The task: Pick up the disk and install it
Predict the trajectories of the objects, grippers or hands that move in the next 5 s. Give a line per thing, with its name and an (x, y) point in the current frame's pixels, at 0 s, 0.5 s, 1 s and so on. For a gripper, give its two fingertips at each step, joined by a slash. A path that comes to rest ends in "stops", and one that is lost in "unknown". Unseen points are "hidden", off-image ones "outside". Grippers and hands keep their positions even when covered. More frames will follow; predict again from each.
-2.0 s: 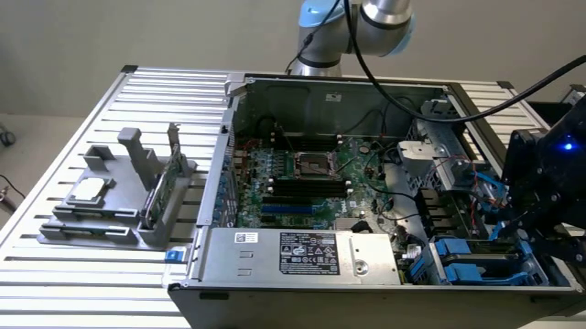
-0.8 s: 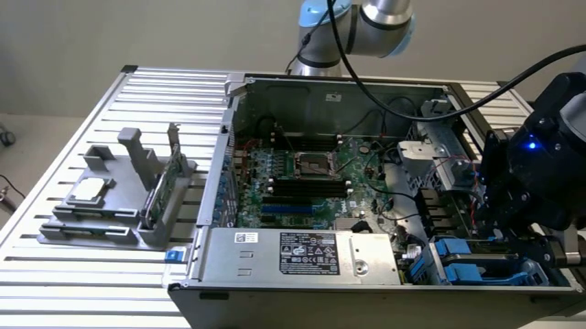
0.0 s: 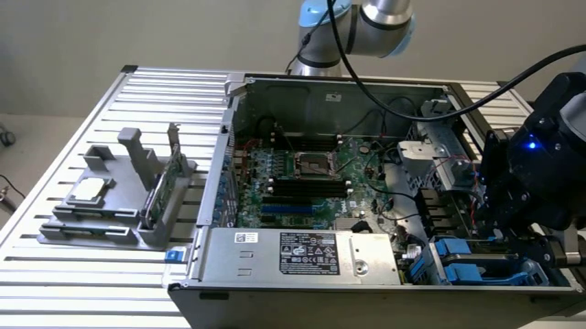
gripper: (487, 237)/(481, 223) (487, 237)/(481, 223) (487, 236)/(481, 222) (483, 228)/(478, 215) (479, 218)/(474, 205) (484, 221)/(479, 208) (489, 221)/(483, 208) (493, 221)/(487, 208) stops

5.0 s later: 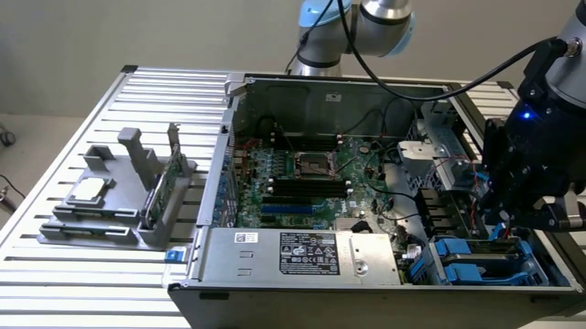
gripper: (494, 224)/(487, 211) (493, 225)/(487, 212) (493, 226)/(487, 213) (492, 224)/(488, 215) (491, 223)/(488, 217) (490, 223)/(487, 218) (489, 226)/(487, 221) (491, 232)/(489, 227) (492, 237)/(489, 231) (490, 240)/(488, 234) (489, 242)/(487, 236)

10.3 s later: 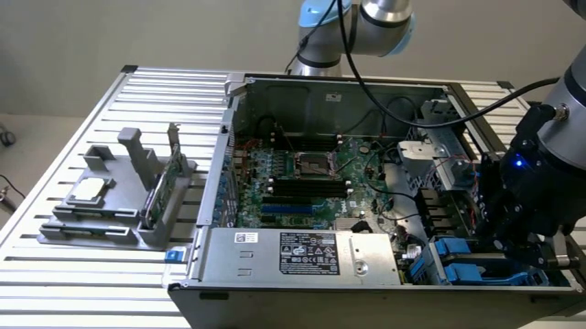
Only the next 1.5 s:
gripper: (489, 249)/(483, 237) (490, 245)/(484, 233) (478, 244)/(473, 232) (467, 242)/(462, 230)

